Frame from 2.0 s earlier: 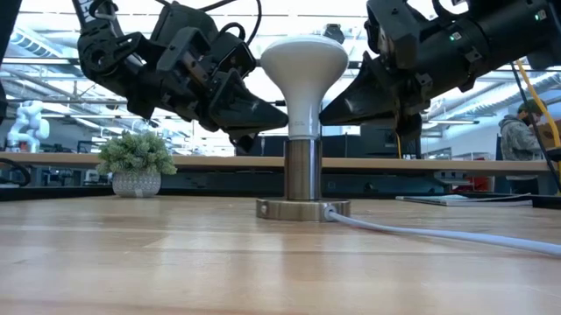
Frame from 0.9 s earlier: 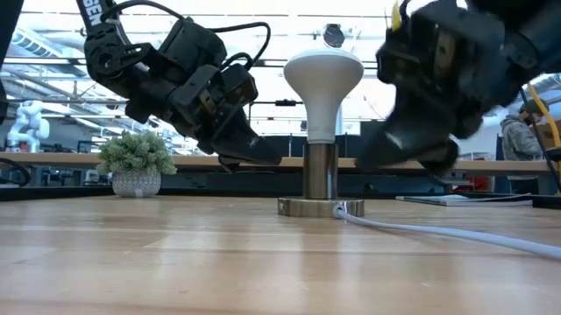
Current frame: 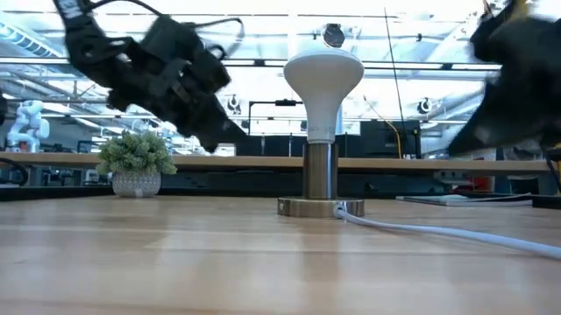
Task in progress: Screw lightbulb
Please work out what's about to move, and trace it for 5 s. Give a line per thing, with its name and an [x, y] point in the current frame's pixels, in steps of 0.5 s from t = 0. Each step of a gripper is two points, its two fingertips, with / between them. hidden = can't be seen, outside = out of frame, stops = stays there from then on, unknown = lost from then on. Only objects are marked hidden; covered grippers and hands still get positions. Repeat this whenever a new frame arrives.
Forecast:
robot's left gripper: [250, 143]/[250, 143] [212, 67]/[212, 67] [213, 76]/[213, 76] [228, 94]/[228, 94] [248, 122]/[248, 122] [254, 123]/[253, 122] [261, 117]/[260, 115] [290, 134]/[290, 134] [316, 132]/[316, 131] [316, 134]/[316, 134] [311, 140]/[311, 140]
robot's right gripper: [447, 161]/[447, 161] [462, 101]/[462, 101] [458, 91]/[458, 91] [439, 98]/[439, 98] [427, 103]/[427, 103] [423, 99]/[423, 99] [391, 124]/[391, 124] [343, 119]/[343, 119] [335, 124]/[335, 124] [332, 131]/[332, 131] [348, 144]/[348, 144]

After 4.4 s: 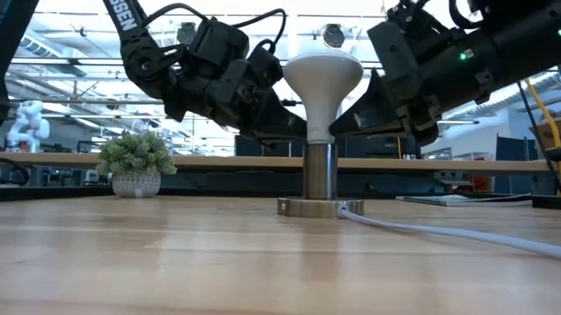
white light bulb: [323, 99] [322, 96] [321, 92] [327, 91] [335, 89] [337, 88] stops
metal lamp base with white cord: [321, 182] [320, 182] [319, 183] [326, 183] [334, 183] [337, 183] stops
robot's left gripper: [317, 132]/[317, 132] [311, 140]/[311, 140] [311, 140]/[311, 140] [313, 135]/[313, 135] [306, 121]/[306, 121] [292, 157]/[292, 157] [295, 138]/[294, 136] [314, 99]/[312, 74] [322, 78]/[320, 42] [303, 129]/[298, 107] [312, 176]/[315, 167]
robot's right gripper: [332, 130]/[332, 130] [347, 142]/[347, 142] [347, 121]/[347, 121] [332, 128]/[332, 128] [350, 151]/[350, 151] [395, 133]/[395, 133] [399, 127]/[399, 127] stops

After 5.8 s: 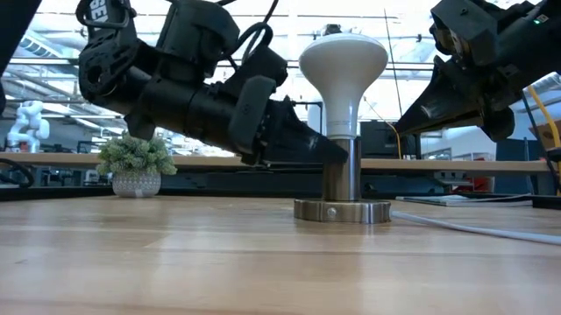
white light bulb: [343, 88] [350, 85] [332, 114] [320, 117] [310, 119] stops
metal lamp base with white cord: [342, 183] [350, 182] [329, 182] [315, 181] [304, 180] [304, 180] [305, 180] [305, 180] stops
robot's left gripper: [336, 163]/[346, 158] [350, 190]/[356, 188] [326, 185]/[339, 185] [311, 183]/[326, 182] [296, 181]/[312, 183] [300, 182]/[315, 184] [301, 183]/[316, 185] [302, 182]/[317, 184] [303, 182]/[318, 184] stops
robot's right gripper: [399, 128]/[399, 128] [398, 126]/[398, 126] [399, 126]/[399, 126] [365, 159]/[366, 160] [327, 139]/[338, 149] [312, 128]/[323, 137] [310, 128]/[322, 137] [307, 133]/[322, 144] [305, 134]/[319, 145] [307, 137]/[321, 142] [308, 136]/[323, 140]

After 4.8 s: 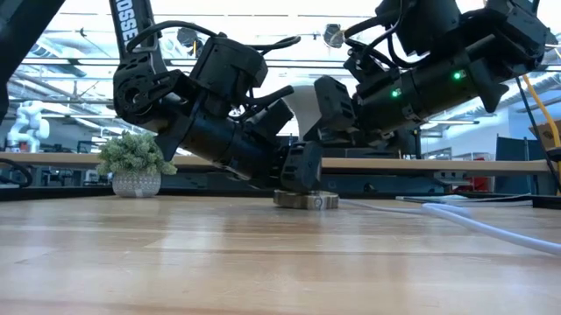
white light bulb: [310, 118] [315, 116] [324, 105] [332, 89] [333, 45] [333, 17] [330, 6] [361, 50] [401, 105] [436, 151] [447, 164]
metal lamp base with white cord: [307, 180] [313, 180] [331, 178] [347, 173] [337, 143] [329, 120] [321, 96] [325, 162] [315, 177] [311, 177] [310, 177]
robot's left gripper: [304, 181]/[319, 182] [309, 181]/[324, 183] [319, 184]/[333, 185] [348, 179]/[354, 178] [344, 153]/[327, 141] [331, 136]/[307, 121] [317, 86]/[283, 68] [334, 188]/[330, 185] [312, 185]/[314, 183] stops
robot's right gripper: [305, 139]/[319, 142] [304, 136]/[318, 141] [308, 135]/[319, 137] [329, 122]/[336, 128] [337, 83]/[334, 97] [332, 49]/[325, 67] [331, 19]/[323, 40] [353, 70]/[353, 82] [414, 124]/[419, 134] [465, 187]/[472, 194] [467, 188]/[474, 195]

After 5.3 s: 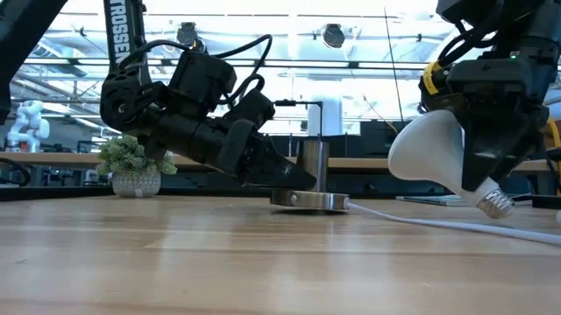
white light bulb: [449, 164] [447, 169] [445, 174] [444, 179] stops
robot's left gripper: [314, 184]/[315, 182] [314, 184]/[315, 182] [314, 184]/[315, 182] [314, 184]/[315, 182] [308, 180]/[317, 184] [314, 162]/[324, 161] [246, 89]/[243, 76] [172, 69]/[156, 49] [151, 64]/[135, 43] [151, 94]/[150, 80] [142, 99]/[151, 89]
robot's right gripper: [469, 188]/[476, 195] [470, 192]/[479, 199] [462, 190]/[476, 200] [467, 157]/[480, 177] [431, 104]/[441, 129] [431, 101]/[439, 127] [429, 96]/[431, 122] [419, 81]/[418, 110] [421, 79]/[420, 108] [408, 89]/[411, 110] [408, 91]/[409, 109]

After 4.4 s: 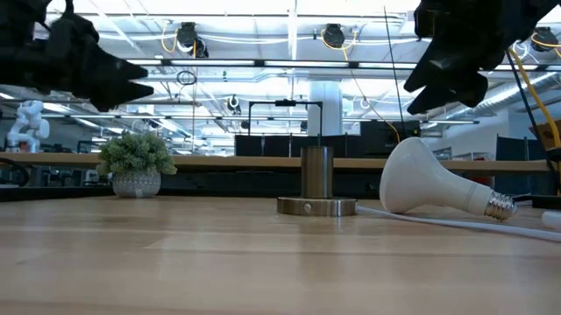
robot's left gripper: [152, 91]/[144, 75] [142, 99]/[151, 89] stops
robot's right gripper: [409, 87]/[411, 109] [408, 91]/[409, 109] [433, 125]/[426, 131] [455, 124]/[436, 138] [459, 93]/[437, 112] [461, 69]/[442, 87] [478, 35]/[448, 59] [464, 49]/[440, 72] stops

